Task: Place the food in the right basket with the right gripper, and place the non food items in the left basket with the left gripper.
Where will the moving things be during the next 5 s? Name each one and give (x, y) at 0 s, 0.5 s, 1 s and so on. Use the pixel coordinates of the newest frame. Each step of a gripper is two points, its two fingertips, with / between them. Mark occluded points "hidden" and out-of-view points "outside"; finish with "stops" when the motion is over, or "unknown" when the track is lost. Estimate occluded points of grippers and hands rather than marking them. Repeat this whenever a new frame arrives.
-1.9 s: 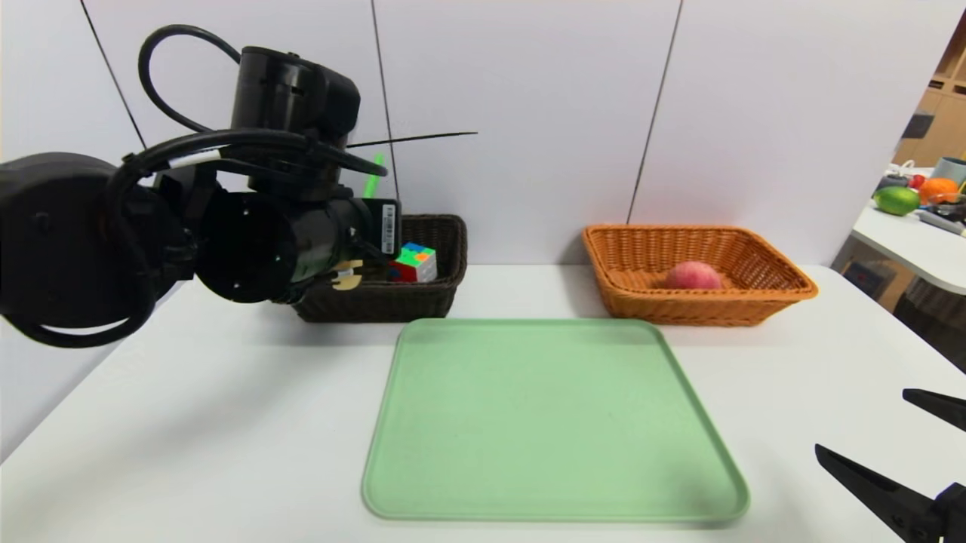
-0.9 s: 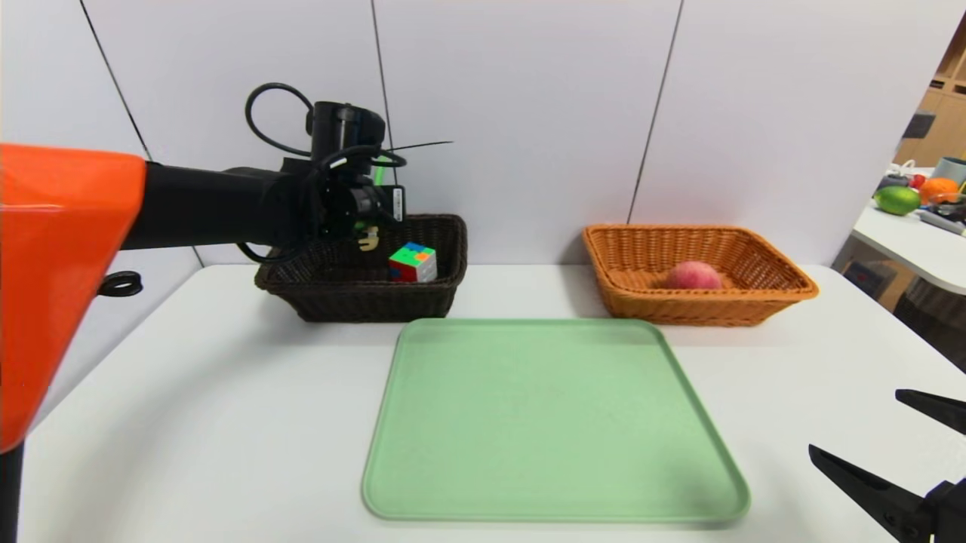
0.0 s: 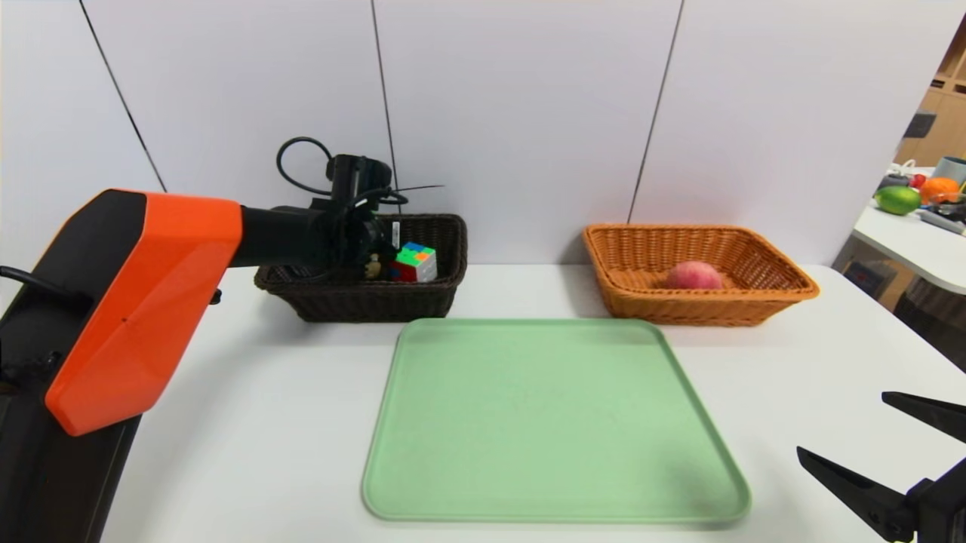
pasta spoon with green handle: (374, 238) (374, 240) (386, 245) (394, 249) stops
robot's left gripper: (374, 237)/(375, 237) (353, 242)/(387, 243) (333, 225)/(387, 226) (292, 229)/(364, 231) (203, 284)/(295, 287) (102, 355)/(214, 355) (16, 401)/(142, 393) outside/(51, 419) outside outside outside
robot's right gripper: (800, 453)/(881, 401) (800, 454)/(880, 402) (800, 453)/(881, 401) (800, 447)/(881, 396) (808, 439)/(894, 391) (829, 420)/(929, 382) (875, 404)/outside (957, 410)/outside outside outside outside

